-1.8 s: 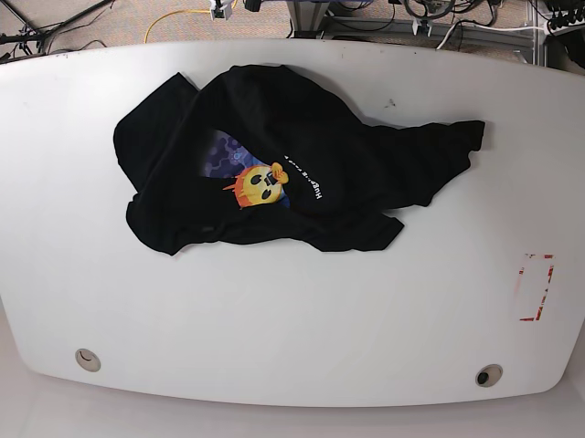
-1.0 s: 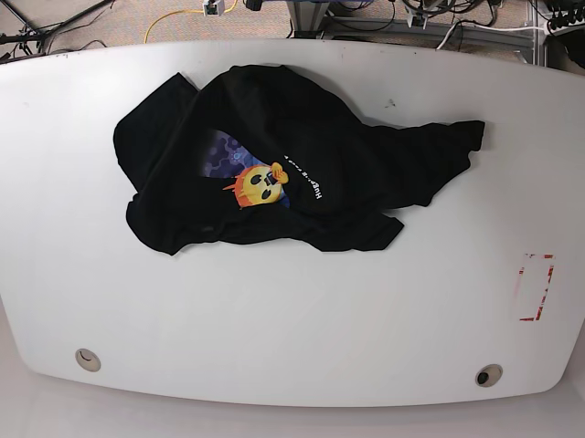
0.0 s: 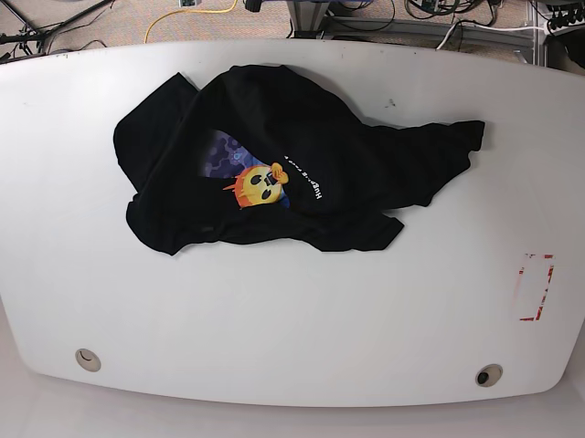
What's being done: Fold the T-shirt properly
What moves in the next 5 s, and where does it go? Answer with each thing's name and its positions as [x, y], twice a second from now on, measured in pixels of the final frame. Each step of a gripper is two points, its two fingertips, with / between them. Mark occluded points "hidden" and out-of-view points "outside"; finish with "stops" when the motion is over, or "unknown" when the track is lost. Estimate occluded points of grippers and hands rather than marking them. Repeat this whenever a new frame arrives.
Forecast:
robot's left gripper: [428, 6]/outside [424, 10]/[394, 4] [451, 23]/[418, 18] [473, 28]/[440, 26] [473, 31]/[439, 28] [473, 54]/[437, 50] [467, 62]/[431, 57] [472, 85]/[436, 79] [478, 102]/[440, 97] [477, 110]/[439, 105] [481, 109]/[444, 104]
robot's right gripper: outside outside outside outside/[174, 1] [203, 3]/[166, 9] [197, 27]/[158, 32] [192, 42]/[153, 47] [192, 72]/[153, 75] [202, 109]/[162, 111] [201, 114]/[162, 116] [200, 130]/[160, 131]

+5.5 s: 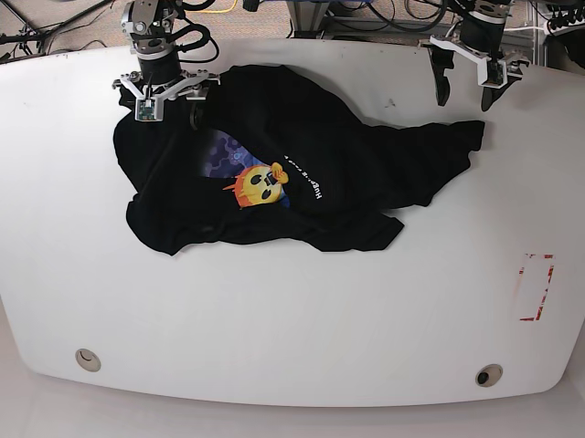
robot's left gripper: [483, 112]/[446, 107] [482, 118]/[444, 113] [483, 121]/[445, 116] [483, 122]/[445, 117] [483, 118]/[446, 113] [489, 119]/[451, 115] [494, 119]/[457, 116] [495, 122]/[458, 118] [492, 124]/[454, 121] [480, 121]/[442, 116] [485, 131]/[447, 126]
robot's right gripper: [193, 131]/[155, 130] [187, 135]/[149, 132] [185, 170]/[147, 165] [191, 166]/[152, 162] [183, 177]/[146, 173] [152, 165]/[121, 153] [164, 160]/[133, 149] [158, 180]/[129, 168] [158, 176]/[133, 163] [154, 175]/[128, 163] [163, 205]/[140, 191]

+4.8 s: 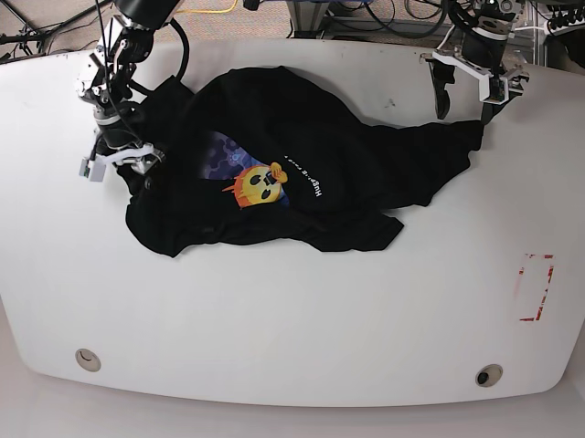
robot's left gripper: [483, 126]/[445, 121] [487, 138]/[449, 133] [485, 139]/[447, 134] [484, 137]/[446, 132] [485, 144]/[447, 139] [493, 145]/[455, 141] [495, 162]/[456, 159] [485, 159]/[447, 156] [482, 158]/[445, 157] [459, 163]/[424, 159] [449, 162]/[415, 156]
robot's right gripper: [155, 189]/[130, 176] [166, 209]/[143, 196] [167, 197]/[142, 187] [174, 190]/[147, 182] [175, 187]/[170, 186] [168, 192]/[166, 191] [169, 203]/[166, 202] stops

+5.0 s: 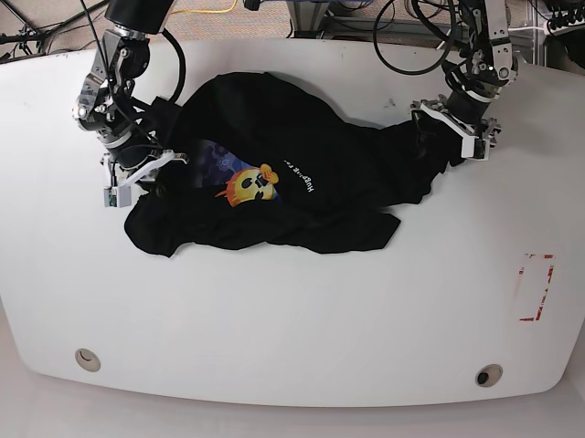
black printed T-shirt: [278, 170] [276, 169] [274, 169] [277, 171] [279, 178] [282, 191] [285, 209] [308, 241] [335, 313] [349, 366] [357, 381]
robot's left gripper: [449, 162]/[415, 156] [436, 162]/[409, 155] [422, 160]/[419, 159] [435, 160]/[433, 159] [444, 182]/[442, 182] [450, 210]/[448, 209] [465, 237]/[463, 237] [506, 288]/[504, 288] [534, 357]/[533, 357] [573, 415]/[571, 415] [570, 410]/[568, 410]
robot's right gripper: [169, 200]/[166, 199] [169, 198]/[166, 198] [168, 198]/[165, 197] [166, 203]/[163, 203] [162, 216]/[158, 216] [157, 234]/[153, 235] [157, 264]/[153, 265] [146, 313]/[142, 314] [152, 386]/[148, 387] outside outside

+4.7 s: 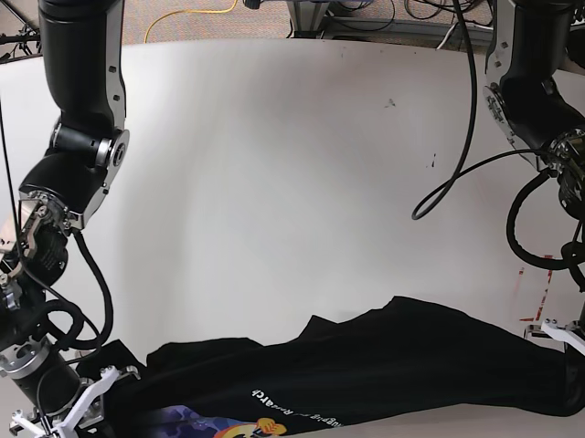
black printed T-shirt: [352, 376] [360, 384] [369, 393] [347, 358] [320, 289] [314, 230] [317, 196] [318, 243] [316, 205] [315, 188] [317, 189]
robot's left gripper: [576, 412]/[574, 412] [572, 417]/[570, 417] outside outside [548, 339]/[546, 339] [528, 262]/[527, 262] [549, 212]/[548, 212] [511, 270]/[510, 270] [521, 199]/[520, 199] [522, 175]/[520, 175] [525, 180]/[524, 180]
robot's right gripper: outside outside outside [129, 417]/[125, 418] [97, 328]/[92, 329] [114, 242]/[110, 243] [138, 184]/[134, 185] [141, 307]/[137, 308] [156, 200]/[152, 200] [170, 185]/[166, 186] [166, 188]/[162, 189]

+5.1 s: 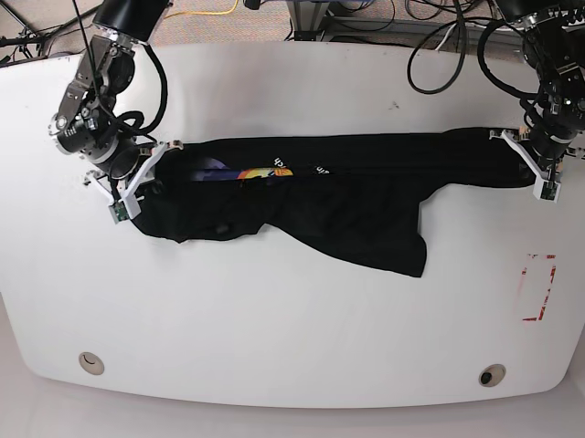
black printed T-shirt: [317, 190] [321, 184] [326, 179] [328, 177] [328, 176] [329, 175] [329, 175] [325, 183] [315, 216] [311, 279] [334, 358]
robot's left gripper: [526, 183]/[525, 183] [526, 180]/[524, 180] [527, 180]/[525, 180] [527, 179]/[525, 179] [527, 179]/[525, 178] [527, 179]/[525, 179] [526, 179]/[525, 178] [527, 186]/[526, 185] [526, 223]/[525, 223] [538, 288]/[537, 288] outside
robot's right gripper: [164, 192]/[160, 194] [159, 193]/[124, 202] [159, 228]/[117, 238] [184, 241]/[149, 249] [189, 226]/[156, 232] [194, 210]/[175, 215] [188, 213]/[186, 214] [177, 231]/[175, 232] [159, 285]/[157, 285] [120, 359]/[119, 359] outside

